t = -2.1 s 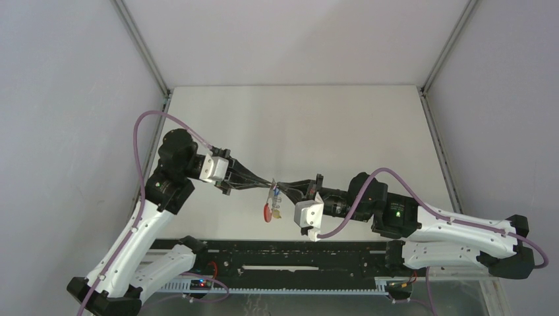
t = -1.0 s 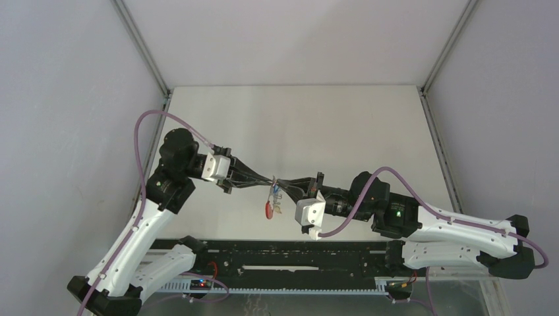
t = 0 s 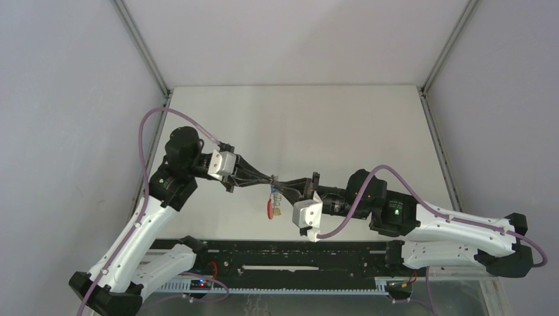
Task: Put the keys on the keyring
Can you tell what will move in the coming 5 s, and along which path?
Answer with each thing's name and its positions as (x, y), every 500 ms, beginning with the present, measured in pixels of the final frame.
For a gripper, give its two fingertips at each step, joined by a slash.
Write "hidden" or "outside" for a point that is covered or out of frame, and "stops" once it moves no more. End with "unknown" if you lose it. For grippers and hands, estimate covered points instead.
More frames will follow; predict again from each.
blue-headed key: (274, 186) (295, 169) (282, 192) (280, 195) (280, 191) stops
yellow-headed key: (277, 210) (277, 211) (281, 209) (277, 222) (280, 207) (280, 211) (280, 213) (278, 218) (279, 216) (281, 212) (275, 220)
robot's right gripper: (273, 184)/(273, 184) (291, 168)/(291, 168) (282, 187)/(282, 187) (280, 190)/(280, 190) stops

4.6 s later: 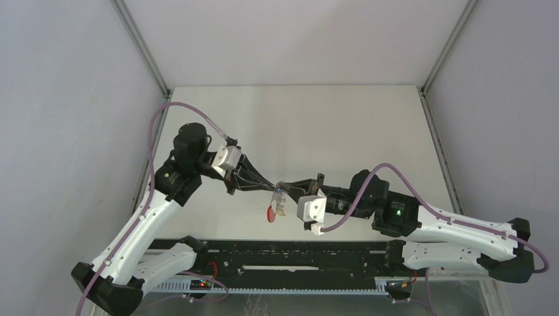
yellow-headed key: (281, 210) (273, 223) (281, 212) (282, 214) (282, 211) (284, 214) (285, 218) (286, 210) stops

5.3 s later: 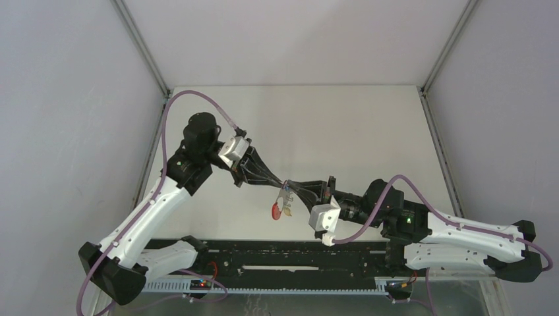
blue-headed key: (287, 187) (287, 187) (286, 186) (284, 176) (282, 183) (288, 184) (292, 190) (291, 191) (291, 190) stops

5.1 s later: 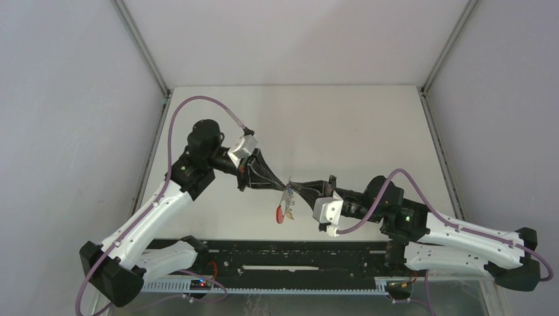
blue-headed key: (289, 186) (289, 187) (287, 189) (286, 188) (290, 182) (293, 175) (293, 174) (294, 175) (291, 179) (290, 176) (287, 175)
robot's right gripper: (289, 184)/(289, 184) (285, 183)/(285, 183) (282, 182)/(282, 182) (279, 182)/(279, 182) (279, 175)/(279, 175) (280, 170)/(279, 165) (280, 172)/(279, 164) (280, 171)/(279, 162) (277, 177)/(276, 170) (274, 175)/(272, 168) (272, 176)/(269, 170)

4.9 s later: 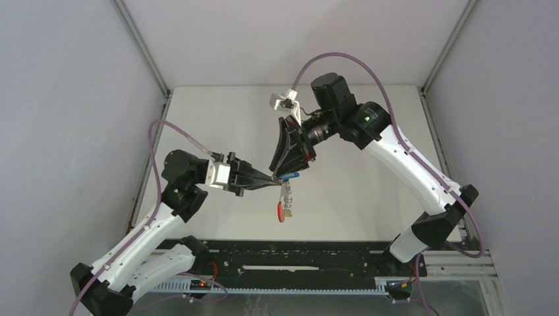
metal keyring holder with red grip: (284, 200) (284, 196) (286, 190) (286, 183) (285, 175) (285, 180) (285, 181) (285, 181) (285, 182) (286, 182) (294, 174)
blue-headed key: (288, 176) (284, 172) (281, 169) (280, 161) (277, 153) (277, 158) (278, 157) (279, 159) (279, 159) (279, 159) (284, 166)
yellow-headed key: (288, 211) (288, 206) (289, 199) (290, 200) (287, 187) (287, 191) (287, 191) (288, 192) (288, 193) (289, 194) (288, 178)
robot's left gripper: (282, 182)/(282, 182) (282, 178)/(282, 178) (282, 174)/(282, 174) (281, 166)/(281, 166) (280, 157)/(280, 157) (280, 163)/(280, 163) (281, 163)/(281, 163) (281, 163)/(281, 163) (282, 163)/(282, 163) (282, 164)/(282, 164) (274, 163)/(276, 180)
robot's right gripper: (273, 176)/(270, 170) (269, 174)/(266, 169) (269, 165)/(265, 158) (276, 138)/(271, 121) (298, 173)/(295, 143) (283, 167)/(282, 148) (282, 167)/(281, 153) (279, 166)/(278, 155) (279, 166)/(278, 160) (279, 161)/(279, 161) (290, 157)/(290, 157)

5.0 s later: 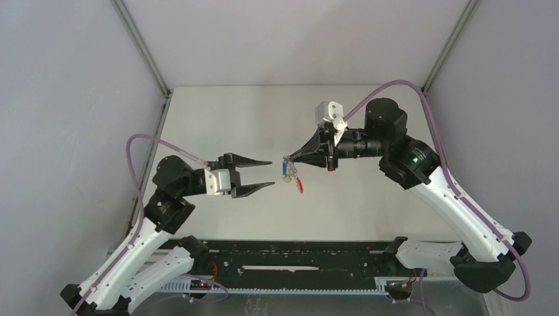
metal keyring holder with red grip: (294, 174) (288, 196) (289, 193) (286, 194) (285, 198) (285, 194) (283, 192) (281, 195) (282, 193) stops
blue-headed key: (285, 167) (280, 181) (279, 184) (277, 186) (275, 185) (273, 182) (273, 176) (271, 172) (269, 176) (277, 181) (279, 183)
yellow-headed key: (287, 177) (281, 220) (291, 199) (284, 198) (279, 219) (284, 207) (279, 203) (277, 217) (277, 213) (279, 216) (287, 199)
robot's left gripper: (272, 163)/(275, 181) (276, 166)/(276, 183) (276, 174)/(276, 181) (275, 179)/(275, 179) (275, 170)/(274, 191) (279, 167)/(279, 189) (274, 170)/(275, 178) (273, 166)/(274, 172) (271, 173)/(271, 177) (272, 174)/(272, 180) (276, 171)/(277, 179)
robot's right gripper: (290, 158)/(290, 158) (284, 175)/(284, 175) (281, 177)/(281, 177) (281, 178)/(281, 178) (280, 176)/(280, 176) (278, 175)/(278, 175) (277, 172)/(277, 172) (278, 171)/(278, 171) (279, 169)/(279, 169) (281, 166)/(281, 166) (279, 172)/(279, 172)

